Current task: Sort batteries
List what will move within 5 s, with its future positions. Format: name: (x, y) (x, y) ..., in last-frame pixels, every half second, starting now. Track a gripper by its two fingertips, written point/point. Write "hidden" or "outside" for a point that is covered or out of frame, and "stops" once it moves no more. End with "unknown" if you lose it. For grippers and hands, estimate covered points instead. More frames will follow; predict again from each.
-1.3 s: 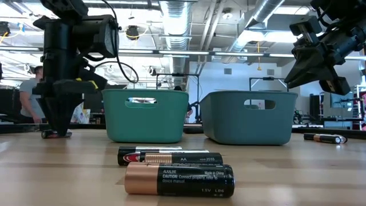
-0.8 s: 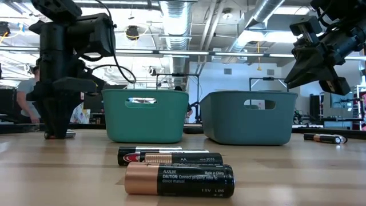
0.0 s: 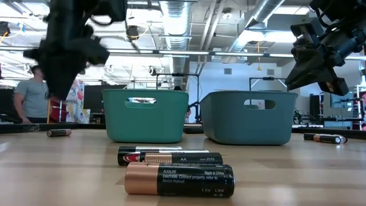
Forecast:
robot's left gripper: (55, 99)/(58, 99) (139, 58)/(142, 57) (170, 95)/(173, 93) (164, 111)/(167, 110) (161, 120)/(164, 119) (159, 120)/(166, 119) (172, 99)/(178, 96) (158, 57)/(163, 54) (135, 16)/(137, 12) (122, 34)/(121, 29) (91, 58)/(88, 53)
robot's right gripper: (286, 83)/(288, 88) (286, 86)/(289, 91) (293, 94)/(296, 98) (293, 94)/(296, 98) (293, 94)/(296, 98) (293, 94)/(296, 98) (283, 60)/(284, 64) (295, 66)/(296, 67) (278, 65)/(279, 65) (266, 73)/(267, 73) (267, 96)/(273, 97)

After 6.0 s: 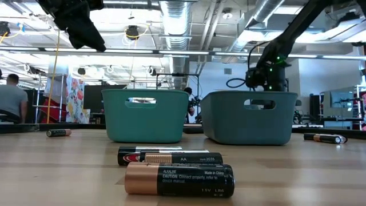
black and copper battery: hidden hidden hidden hidden (275, 79) (254, 70) hidden hidden hidden hidden hidden
robot's right gripper: (274, 129)/(281, 129) (274, 134)/(281, 133) (279, 134)/(280, 134) (284, 108)/(285, 108) (278, 77)/(278, 77) (242, 75)/(242, 75) (237, 108)/(237, 108) (241, 132)/(241, 132) (240, 132)/(240, 131) (245, 126)/(245, 125) (240, 65)/(242, 67)

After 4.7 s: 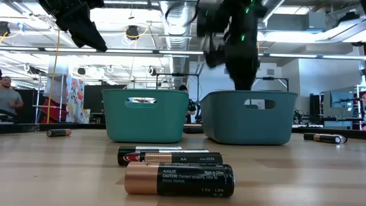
robot's right gripper: (242, 105)/(242, 105) (250, 66)/(253, 68) (268, 106)/(273, 107) (271, 126)/(276, 126) (273, 127)/(277, 127) (280, 135)/(285, 134) (282, 135)/(284, 135) (285, 113)/(286, 113) (259, 75)/(260, 75) (246, 90)/(246, 90) (244, 120)/(244, 120)

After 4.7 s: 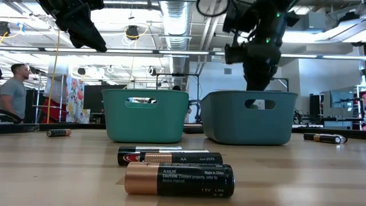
robot's right gripper: (247, 106)/(247, 106) (241, 125)/(241, 125) (241, 129)/(241, 129) (242, 129)/(241, 129) (242, 129)/(242, 129) (242, 128)/(241, 129) (234, 96)/(235, 99) (259, 79)/(264, 80) (267, 110)/(273, 111) (268, 127)/(274, 126) (271, 136)/(276, 135)

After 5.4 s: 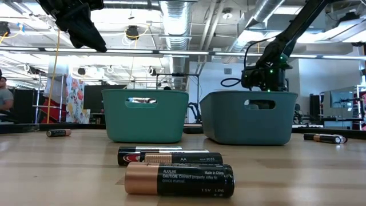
small black and copper battery: hidden hidden (256, 55) (210, 48) hidden hidden hidden hidden hidden hidden hidden
robot's right gripper: (273, 137)/(277, 137) (281, 118)/(282, 118) (266, 71)/(267, 72) (204, 27)/(204, 28) (164, 85)/(165, 86) (159, 116)/(161, 117) (158, 116)/(163, 117) (173, 50)/(176, 54) (232, 62)/(235, 64) (264, 105)/(269, 105) (266, 125)/(271, 125)

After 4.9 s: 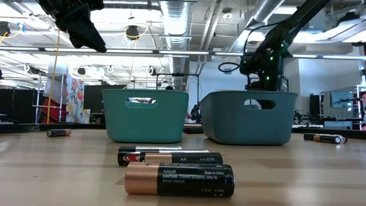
black battery: hidden hidden hidden hidden hidden hidden hidden (269, 73) (250, 76) hidden hidden
robot's right gripper: (266, 123)/(270, 122) (268, 127)/(272, 127) (268, 127)/(273, 127) (269, 127)/(273, 127) (271, 127)/(275, 128) (276, 139)/(280, 140) (279, 130)/(280, 130) (275, 81)/(275, 82) (258, 75)/(258, 75) (240, 103)/(240, 103) (251, 138)/(251, 138)

